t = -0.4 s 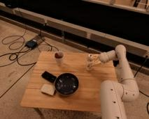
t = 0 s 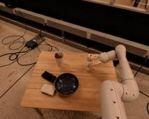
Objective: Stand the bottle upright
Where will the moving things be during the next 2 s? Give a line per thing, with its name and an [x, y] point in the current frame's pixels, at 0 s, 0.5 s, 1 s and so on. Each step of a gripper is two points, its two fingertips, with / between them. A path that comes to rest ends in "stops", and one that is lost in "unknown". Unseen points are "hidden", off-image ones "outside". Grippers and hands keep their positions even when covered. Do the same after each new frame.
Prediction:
robot's right gripper: [89, 64]/[89, 65] [89, 64]/[90, 65] [89, 64]/[90, 65] [89, 63]/[90, 66] [88, 60]/[91, 70]

